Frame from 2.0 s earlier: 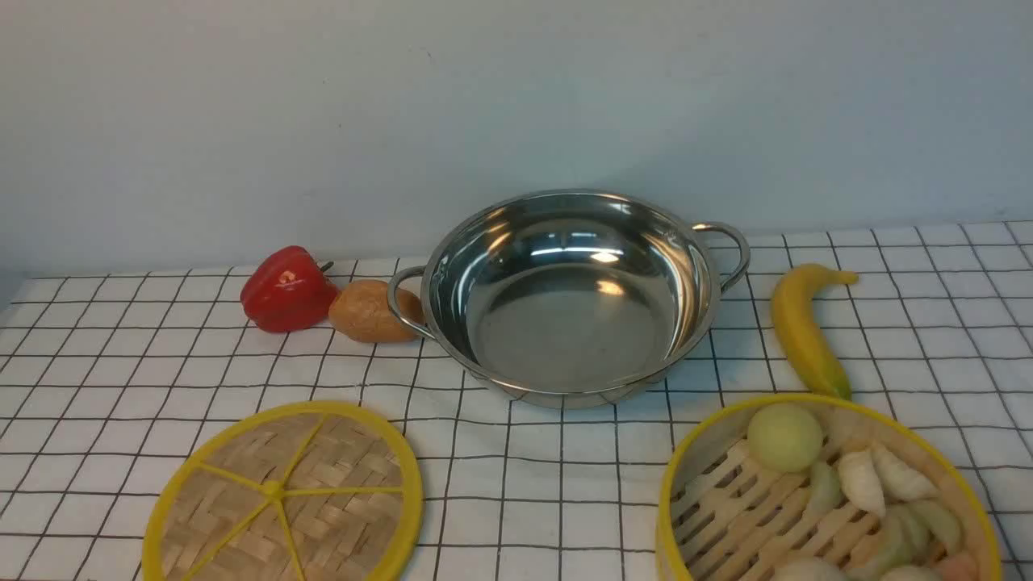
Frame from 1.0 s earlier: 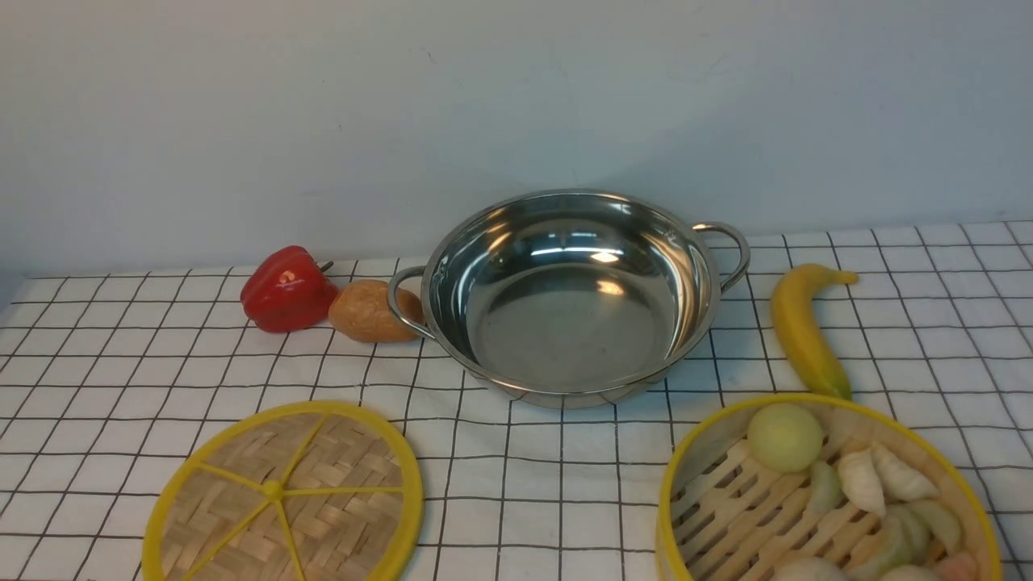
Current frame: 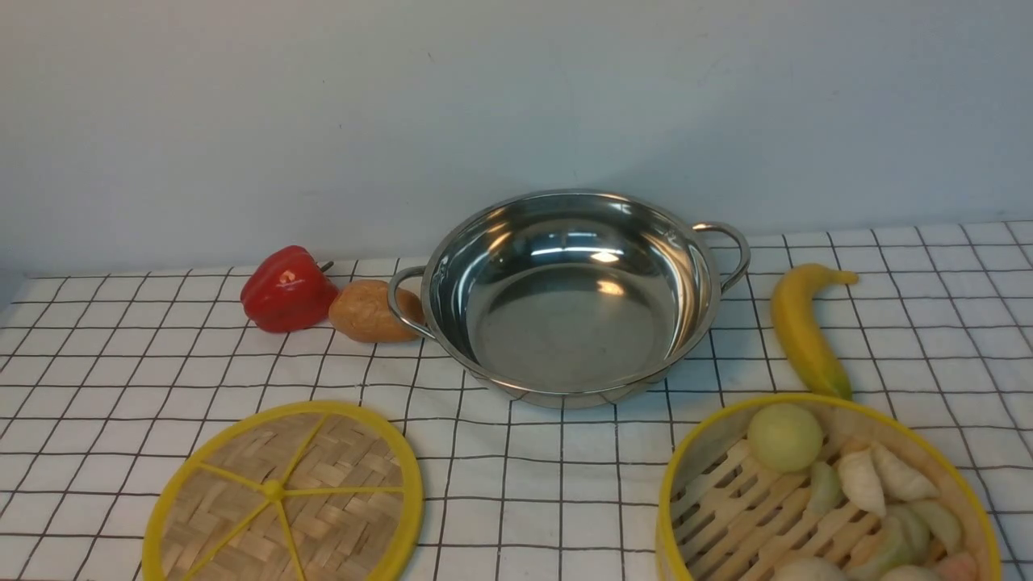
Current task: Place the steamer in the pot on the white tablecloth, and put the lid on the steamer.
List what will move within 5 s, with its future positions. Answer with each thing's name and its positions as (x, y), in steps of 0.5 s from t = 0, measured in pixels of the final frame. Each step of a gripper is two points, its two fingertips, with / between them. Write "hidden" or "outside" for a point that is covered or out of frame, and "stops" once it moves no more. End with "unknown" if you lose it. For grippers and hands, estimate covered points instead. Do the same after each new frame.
yellow-rimmed bamboo steamer with food: (828, 520) (828, 520) (828, 520) (828, 520) (828, 520) (828, 520) (828, 520) (834, 521) (854, 531) (786, 402) (658, 270)
robot's right gripper: outside outside outside (991, 435)/outside (959, 488)/(999, 479) (954, 491)/(993, 482) (955, 496)/(985, 489) (968, 512)/(987, 509) (981, 503)/(995, 501) (911, 331)/(924, 329) (782, 198)/(794, 197)

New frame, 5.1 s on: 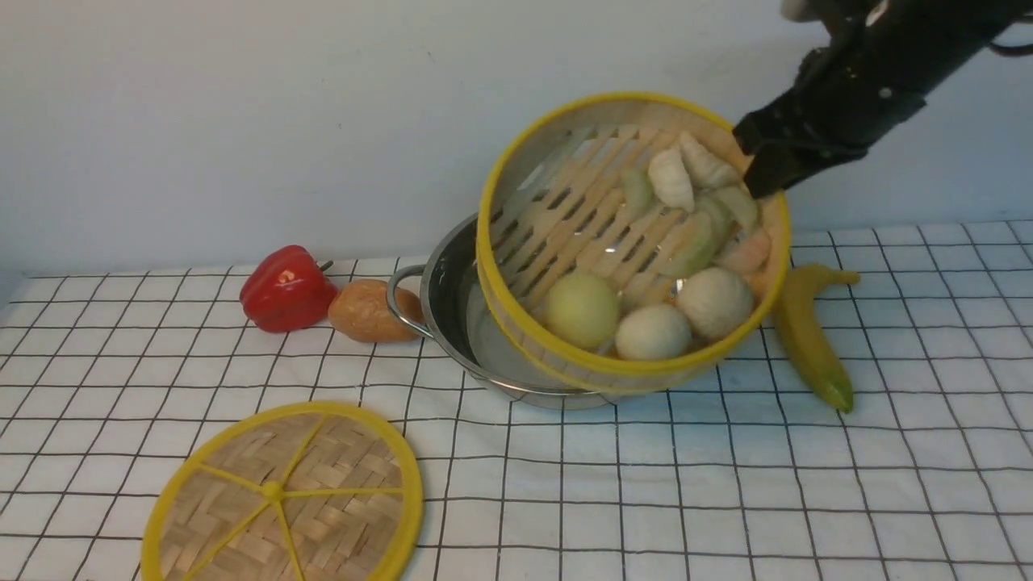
yellow-rimmed bamboo steamer with food: (633, 244) (566, 218) (570, 263) (570, 276) (570, 289) stops
robot's right gripper: (753, 186)/(765, 185) (670, 177)/(680, 176) (668, 221)/(679, 220) (676, 244)/(686, 243) (657, 246)/(697, 239) (653, 73)/(693, 69) outside outside outside outside outside

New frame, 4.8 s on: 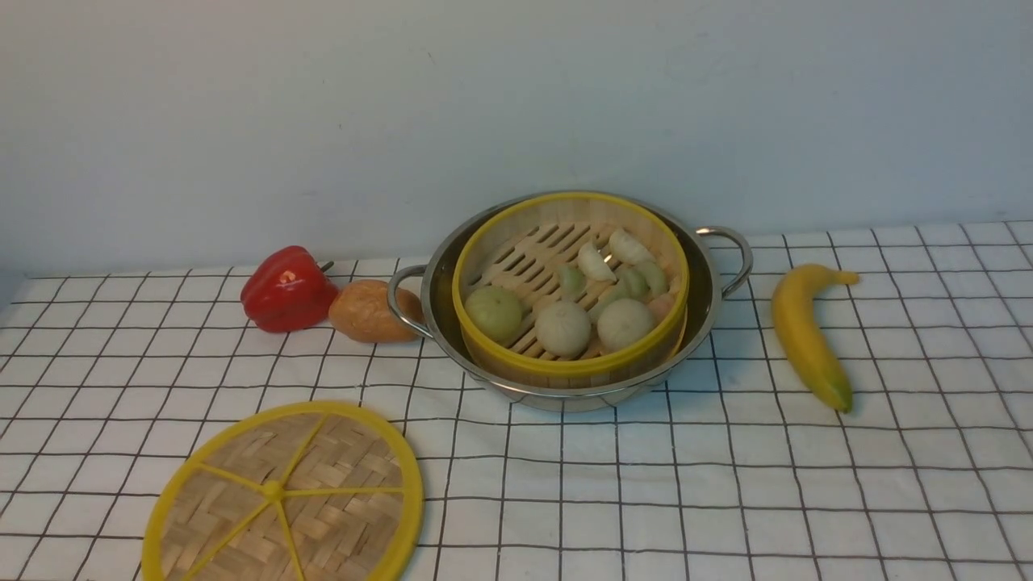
robot's left gripper: outside outside outside outside outside/(3, 507) (33, 547)/(58, 533) (5, 548)/(50, 543) (77, 482)/(116, 493) (208, 445)/(259, 462) (254, 474)/(294, 485) (265, 489)/(284, 494)

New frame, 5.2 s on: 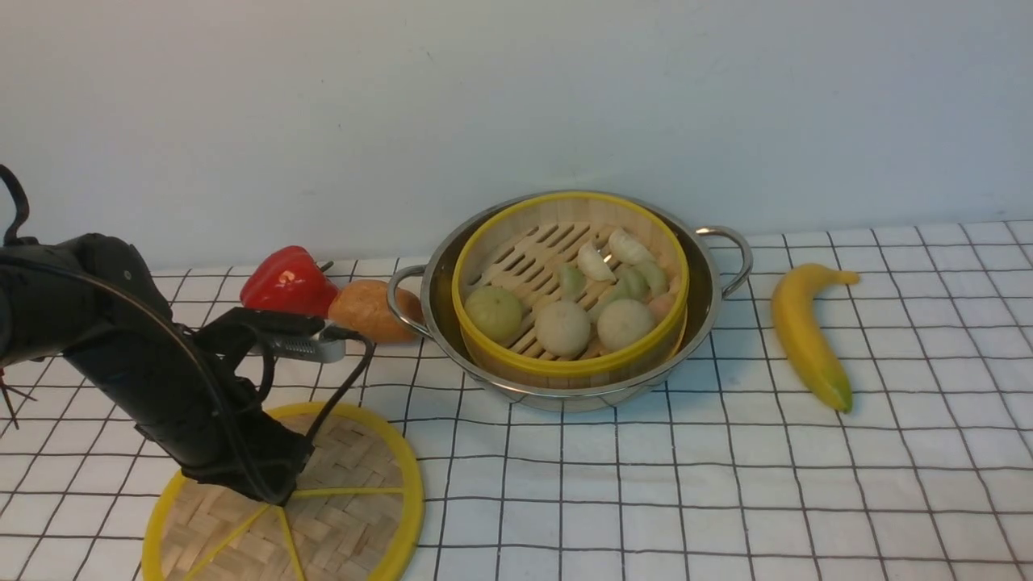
yellow-rimmed woven bamboo lid: (282, 502) (228, 322) (458, 250) (532, 236) (550, 241) (565, 236) (559, 228) (568, 255) (565, 264) (566, 275) (580, 274)
robot's left gripper: (270, 491)/(281, 494) (192, 293)/(206, 297) (445, 204)/(451, 217) (521, 221)/(524, 234) (552, 211)/(555, 224) (549, 201)/(552, 214) (543, 190)/(546, 203) (556, 225)/(559, 236) (556, 233)/(559, 244) (564, 236)/(565, 248) (589, 229)/(590, 240)

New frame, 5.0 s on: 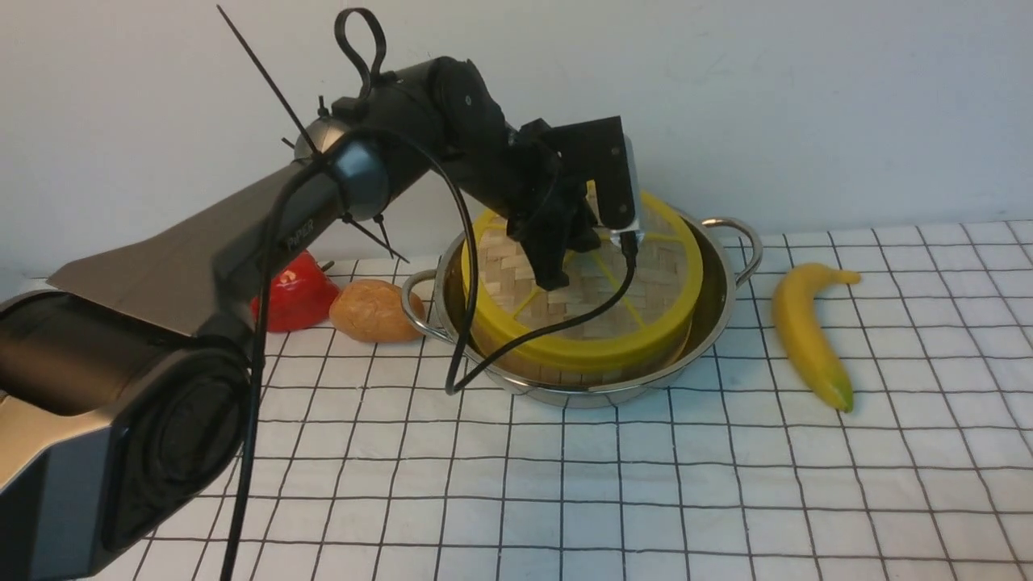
robot's left gripper: (590, 230)/(591, 241) (588, 212)/(594, 234) (551, 33)/(585, 89) outside outside (27, 354)/(129, 389) (16, 555)/(118, 566) outside outside stops

